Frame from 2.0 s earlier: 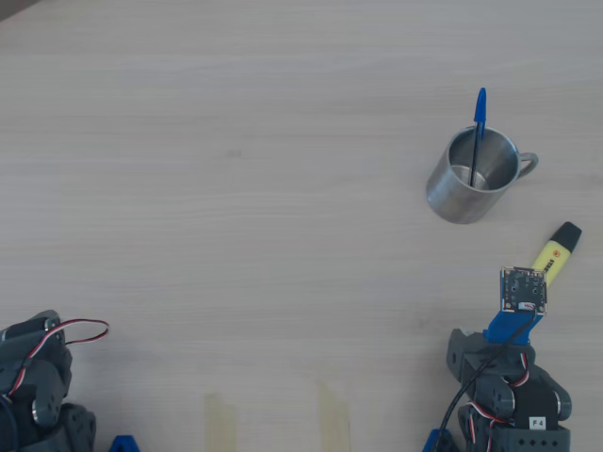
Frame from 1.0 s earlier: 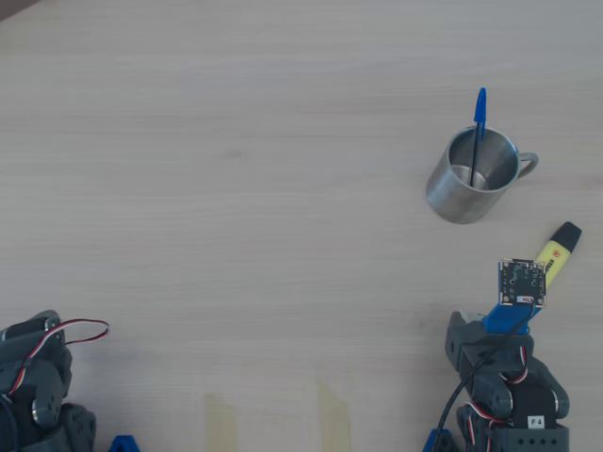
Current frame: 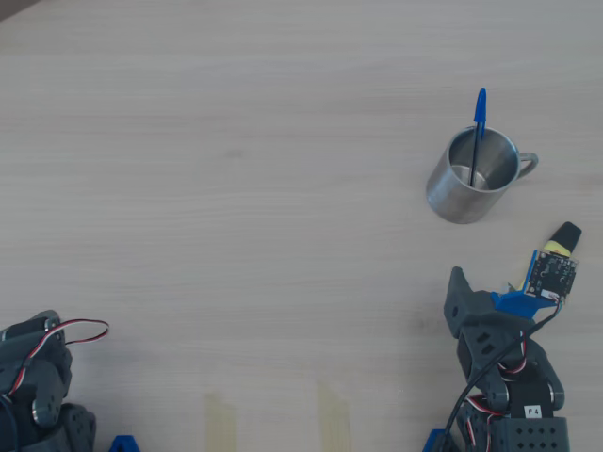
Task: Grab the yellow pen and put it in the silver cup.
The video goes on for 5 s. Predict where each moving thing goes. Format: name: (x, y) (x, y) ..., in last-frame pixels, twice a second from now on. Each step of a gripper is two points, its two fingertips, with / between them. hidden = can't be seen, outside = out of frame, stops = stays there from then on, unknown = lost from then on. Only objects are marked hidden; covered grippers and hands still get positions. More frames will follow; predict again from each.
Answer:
gripper: (465, 256)/(479, 280) (492, 228)/(505, 255) (519, 235)/(531, 268) (527, 227)/(539, 263) (538, 232)/(547, 269) (547, 226)/(556, 264) (546, 214)/(555, 251) (547, 211)/(556, 248) (549, 231)/(556, 267) (538, 250)/(546, 285) (530, 262)/(539, 296)

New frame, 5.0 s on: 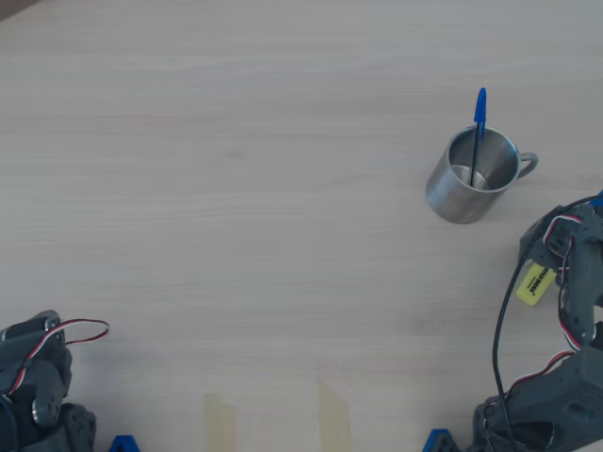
yellow highlighter with black cap: (549, 264) (549, 264) (546, 258) (545, 256) (541, 258) (541, 246) (546, 227) (551, 220) (562, 212) (580, 192) (583, 161)
gripper: (530, 262)/(539, 296) (528, 252)/(537, 286) (531, 249)/(535, 265) (531, 248)/(535, 262) (533, 246)/(537, 262) (534, 231)/(538, 246) (538, 205)/(542, 220) (547, 202)/(551, 219) (560, 192)/(564, 209) (575, 175)/(580, 192) (597, 139)/outside

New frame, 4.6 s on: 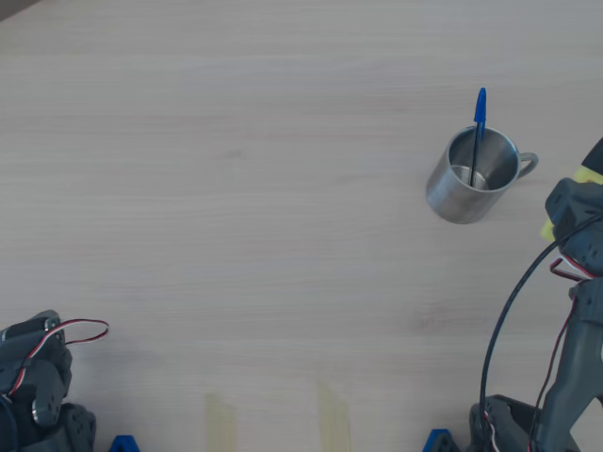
yellow highlighter with black cap: (583, 188) (583, 154) (583, 120) (573, 95) (547, 98) (524, 104) (519, 106) (512, 108) (504, 108) (507, 115) (514, 121)
gripper: (579, 168)/(585, 185) (599, 130)/outside (595, 82)/outside (574, 68)/(584, 78) (543, 80)/(552, 90) (525, 83)/(533, 92) (520, 87)/(528, 96) (510, 87)/(518, 97) (503, 89)/(511, 99) (506, 97)/(514, 108) (512, 103)/(519, 114)

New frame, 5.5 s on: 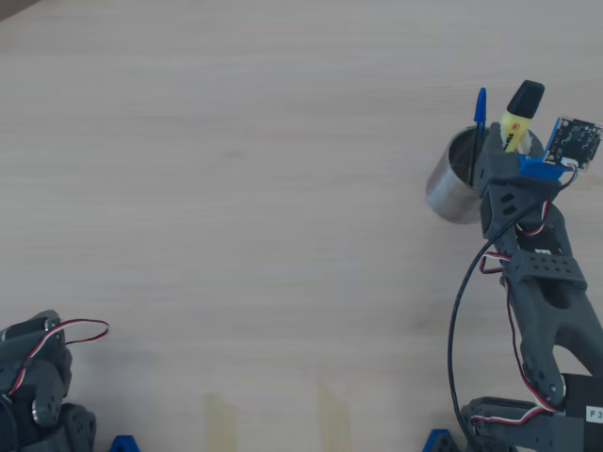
yellow highlighter with black cap: (511, 129) (509, 133) (519, 130) (522, 131) (522, 131) (522, 131) (519, 133) (513, 145) (501, 157) (486, 167) (482, 169)
silver cup: (475, 174) (479, 169) (485, 161) (487, 160) (487, 160) (487, 160) (487, 160) (488, 159) (483, 158) (473, 157) (473, 157)
blue ballpoint pen: (477, 141) (481, 136) (494, 129) (500, 129) (500, 129) (500, 129) (499, 129) (501, 128) (495, 126) (487, 125) (490, 126)
gripper: (510, 114)/(517, 125) (508, 124)/(515, 135) (515, 127)/(522, 138) (516, 127)/(523, 139) (516, 127)/(523, 139) (516, 127)/(523, 139) (516, 126)/(522, 138) (513, 126)/(521, 139) (502, 124)/(517, 148) (495, 126)/(520, 165) (492, 105)/(520, 144)

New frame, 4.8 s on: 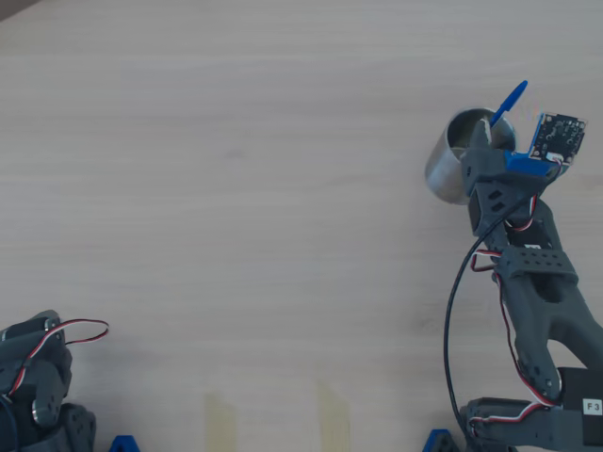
gripper: (494, 112)/(520, 151) (483, 101)/(513, 139) (478, 108)/(509, 145) (483, 127)/(514, 163) (486, 146)/(516, 179) (491, 168)/(521, 196) (480, 196)/(508, 223) (475, 208)/(504, 236) (475, 226)/(505, 258) (469, 250)/(501, 288) (464, 274)/(497, 314)

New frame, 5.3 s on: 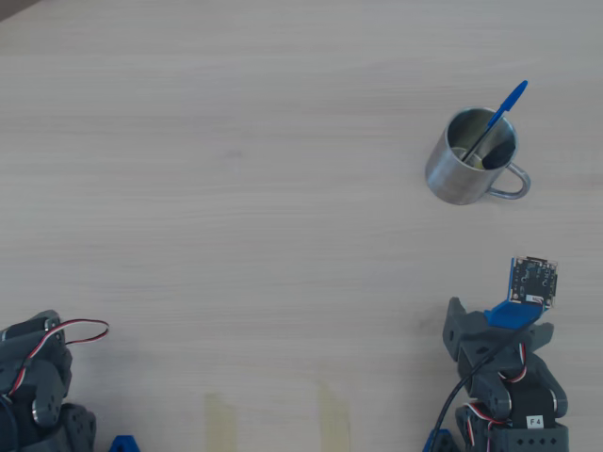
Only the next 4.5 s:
gripper: (461, 288)/(496, 331) (458, 314)/(494, 359) (456, 319)/(480, 347) (455, 321)/(471, 337) (455, 321)/(468, 334) (455, 321)/(459, 326) (455, 322)/(455, 322) stops

